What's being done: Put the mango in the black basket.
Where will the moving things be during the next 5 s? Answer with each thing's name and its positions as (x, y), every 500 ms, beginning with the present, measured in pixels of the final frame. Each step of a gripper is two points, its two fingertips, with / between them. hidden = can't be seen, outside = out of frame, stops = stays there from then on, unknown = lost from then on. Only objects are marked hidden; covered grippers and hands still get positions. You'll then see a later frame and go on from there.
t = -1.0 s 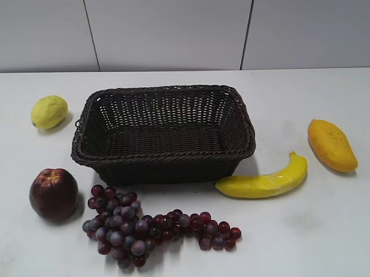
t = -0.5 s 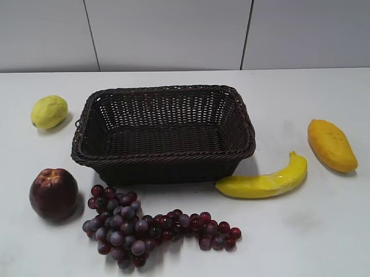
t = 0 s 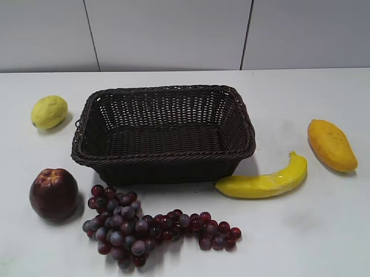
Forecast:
orange mango: (332, 145) (332, 145) (332, 145) (332, 145) (335, 144) (326, 126) (287, 65) (204, 64) (171, 113) (166, 136) (162, 138)
robot's right gripper: outside outside outside (345, 131)/outside (329, 151)/(361, 148) (328, 153)/(354, 151) (308, 93)/(332, 85) (209, 65)/(219, 42) (189, 127)/(187, 105) (179, 134)/(176, 110) (185, 123)/(189, 99)

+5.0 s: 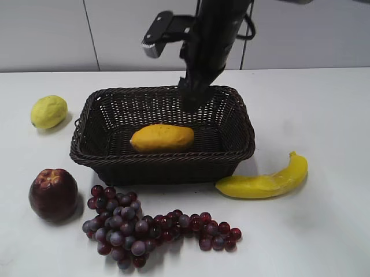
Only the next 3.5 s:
robot's right gripper: (187, 117)/(192, 93) (281, 46)/(309, 34) (354, 70)/outside outside outside outside outside outside

